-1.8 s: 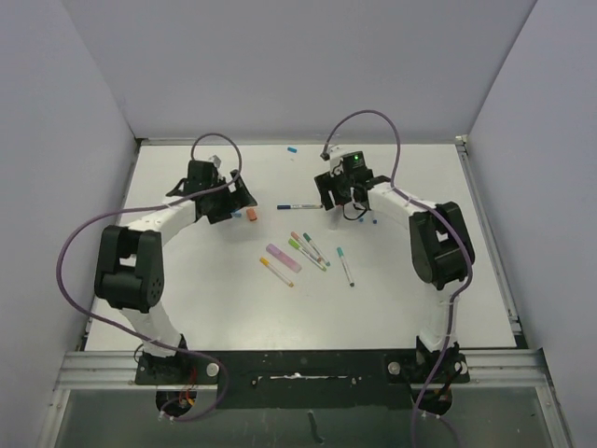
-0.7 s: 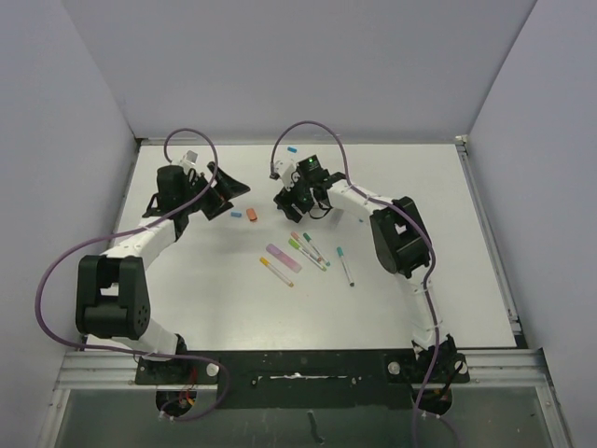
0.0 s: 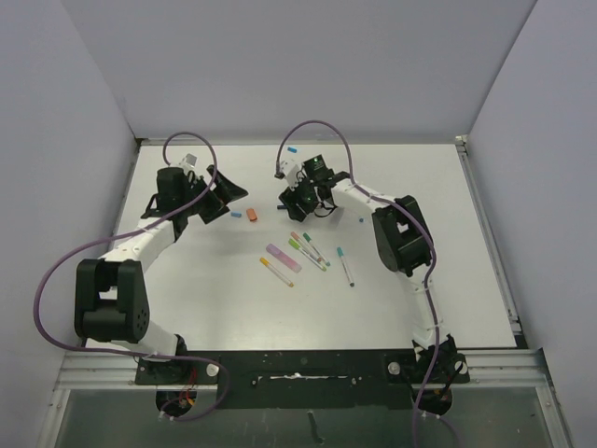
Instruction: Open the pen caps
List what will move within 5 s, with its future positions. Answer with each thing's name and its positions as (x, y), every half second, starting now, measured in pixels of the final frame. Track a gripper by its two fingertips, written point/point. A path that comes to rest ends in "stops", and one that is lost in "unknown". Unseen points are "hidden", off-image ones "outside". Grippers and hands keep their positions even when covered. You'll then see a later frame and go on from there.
white pen with dark blue end: (301, 207) (302, 212) (301, 217) (292, 222) (290, 222) (291, 220) (292, 220) (293, 220) (306, 225) (314, 209) (316, 206)
robot's left gripper: (229, 208)/(246, 192) (233, 209)/(251, 194) (247, 208)/(268, 194) (263, 211)/(282, 196) (273, 207)/(287, 196) (280, 202)/(281, 201) (284, 202)/(286, 200) (284, 201)/(285, 200) (256, 184)/(257, 183) (251, 223)/(253, 221) (246, 229)/(248, 227)
robot's right gripper: (291, 217)/(301, 204) (296, 210)/(297, 208) (300, 220)/(302, 218) (286, 223)/(289, 221) (281, 219)/(283, 217) (281, 217)/(283, 215) (278, 218)/(286, 212) (281, 216)/(283, 214) (296, 234)/(299, 232) (303, 193)/(306, 191) (307, 202)/(310, 201)

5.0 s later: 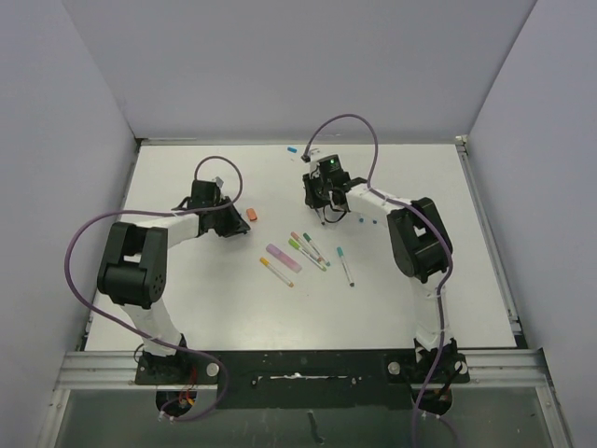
white pen with teal tip: (346, 268) (346, 268) (346, 268) (346, 268) (346, 268) (346, 268) (346, 268) (339, 255) (318, 231) (301, 222) (298, 225)
teal pen cap: (340, 252) (340, 252) (340, 252) (340, 252) (340, 252) hidden hidden hidden (297, 203) (292, 207) (287, 211)
robot's left gripper: (246, 229)/(248, 228) (240, 234)/(250, 228) (230, 218)/(251, 203) (233, 212)/(252, 196) (235, 210)/(254, 194) (243, 212)/(261, 197) (246, 210)/(264, 195) (264, 211)/(284, 199) (276, 219)/(296, 207) (280, 218)/(298, 206) (287, 211)/(295, 205)
robot's right gripper: (307, 202)/(310, 201) (309, 205)/(312, 204) (311, 206)/(320, 203) (315, 202)/(332, 196) (325, 244)/(343, 236) (337, 263)/(353, 257) (340, 265)/(348, 262) (340, 262)/(343, 260) (310, 220)/(313, 218) (294, 222)/(298, 220) (288, 224)/(291, 222)

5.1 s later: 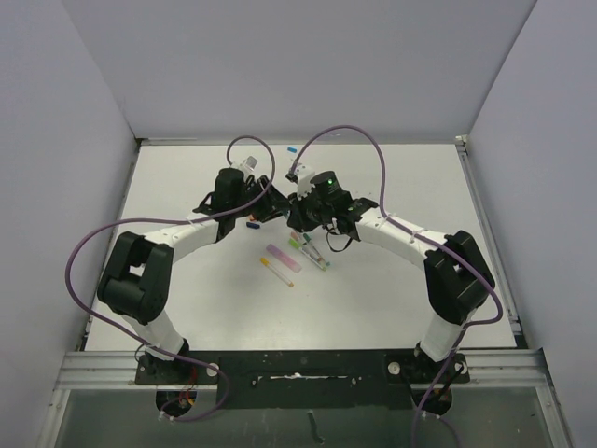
white pen with teal tip: (298, 225) (298, 225) (298, 224) (297, 221) (300, 219) (300, 212) stops
teal pen cap: (287, 211) hidden hidden hidden hidden hidden (247, 232) (255, 233) stops
robot's left gripper: (288, 210)/(294, 205) (291, 208)/(293, 206) (293, 208)/(295, 207) (288, 202)/(290, 201) (260, 183)/(262, 181) (253, 208)/(255, 206) (244, 232)/(246, 230) (237, 239)/(241, 235) (227, 240)/(246, 223) (228, 221)/(246, 205) (233, 214)/(250, 198)
robot's right gripper: (288, 224)/(291, 222) (284, 225)/(294, 219) (288, 222)/(291, 220) (286, 219)/(289, 217) (302, 242)/(306, 240) (299, 219)/(303, 217) (290, 207)/(293, 205) (288, 207)/(292, 205) (288, 207)/(300, 199) (297, 206)/(312, 197) (304, 236)/(318, 227)

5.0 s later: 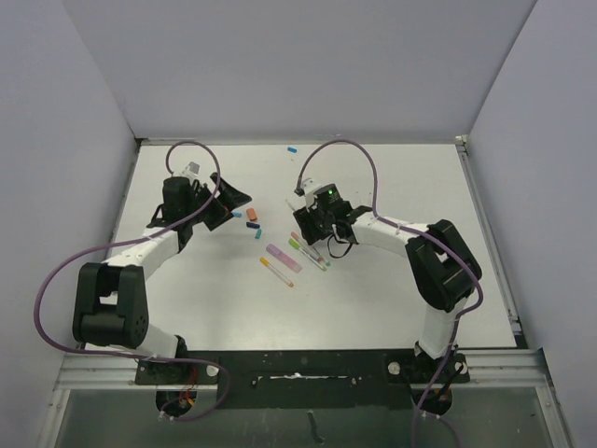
white pen with green end: (317, 250) (317, 250) (317, 250) (317, 250) (320, 250) (313, 236) (306, 233) (303, 232) stops
dark green pen cap: hidden hidden hidden hidden (312, 237) (302, 223) (294, 220) (291, 219) (291, 217) (292, 216) hidden
robot's left gripper: (232, 214)/(250, 198) (234, 214)/(251, 197) (234, 213)/(251, 197) (238, 212)/(255, 196) (258, 220)/(276, 206) (272, 225)/(291, 212) (281, 221)/(298, 210) (292, 215)/(299, 210) (295, 212)/(297, 210) stops
robot's right gripper: (304, 236)/(318, 227) (304, 237)/(317, 229) (306, 242)/(318, 235) (309, 246)/(320, 239) (316, 247)/(320, 245) (307, 232)/(311, 229) (299, 230)/(302, 228) (290, 224)/(293, 221) (289, 223)/(292, 221) (291, 226)/(294, 224) (288, 229)/(298, 222)

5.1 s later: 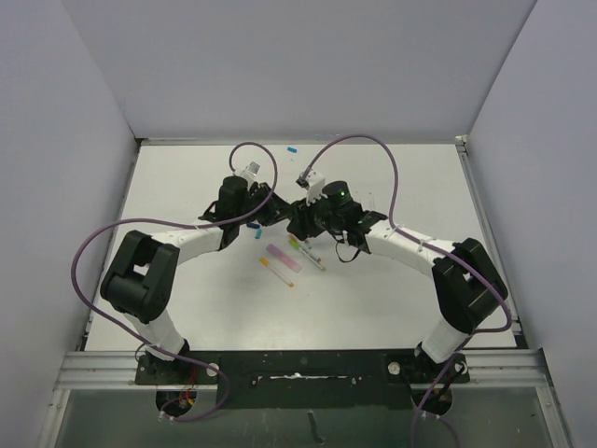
white pen with green end: (300, 231) (300, 231) (303, 226) (328, 246) (346, 238) stops
dark green pen cap: hidden hidden (294, 206) hidden hidden hidden (255, 230) stops
robot's left gripper: (295, 211)/(297, 210) (295, 211)/(297, 210) (293, 201)/(294, 200) (261, 195)/(263, 193) (245, 229)/(246, 227) (237, 237)/(241, 232) (232, 240)/(242, 227) (224, 222)/(240, 204) stops
robot's right gripper: (287, 229)/(298, 222) (288, 227)/(292, 225) (291, 225)/(295, 222) (317, 242)/(321, 240) (342, 235)/(346, 233) (342, 236)/(346, 235) (339, 236)/(347, 234) (321, 224)/(340, 216) (302, 242)/(319, 229) (305, 249)/(321, 237) (306, 251)/(321, 240)

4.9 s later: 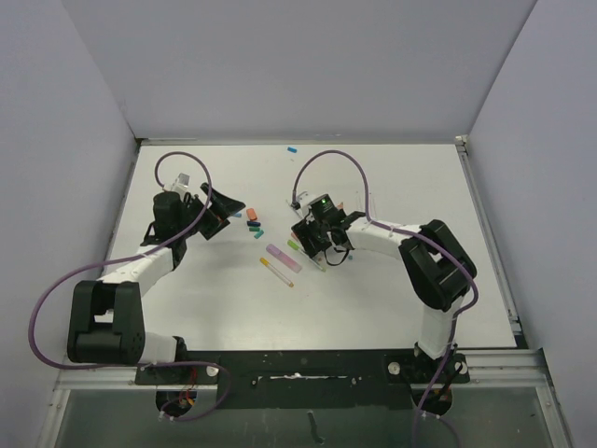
white pen with salmon end: (306, 247) (307, 246) (307, 241) (297, 228) (293, 231) (294, 231) (295, 231) (298, 231) (300, 224) (315, 242) (355, 232)
salmon pen cap: (295, 236) (295, 235) (296, 230) (285, 216) (281, 220) (282, 220) hidden hidden hidden hidden hidden
robot's left gripper: (229, 220)/(243, 204) (229, 220)/(243, 204) (251, 226)/(266, 212) (267, 222)/(282, 209) (277, 218)/(286, 210) (282, 215)/(285, 213) (287, 214)/(288, 212) (293, 216)/(295, 215) (291, 206)/(293, 205) (268, 177)/(270, 176) (244, 224)/(246, 223)
robot's right gripper: (306, 250)/(321, 239) (309, 249)/(315, 244) (308, 245)/(311, 243) (295, 232)/(297, 230) (290, 234)/(293, 232) (290, 233)/(292, 231) (285, 236)/(297, 226) (290, 231)/(294, 229) (290, 224)/(294, 221) (307, 244)/(311, 242) (355, 227)/(360, 226)

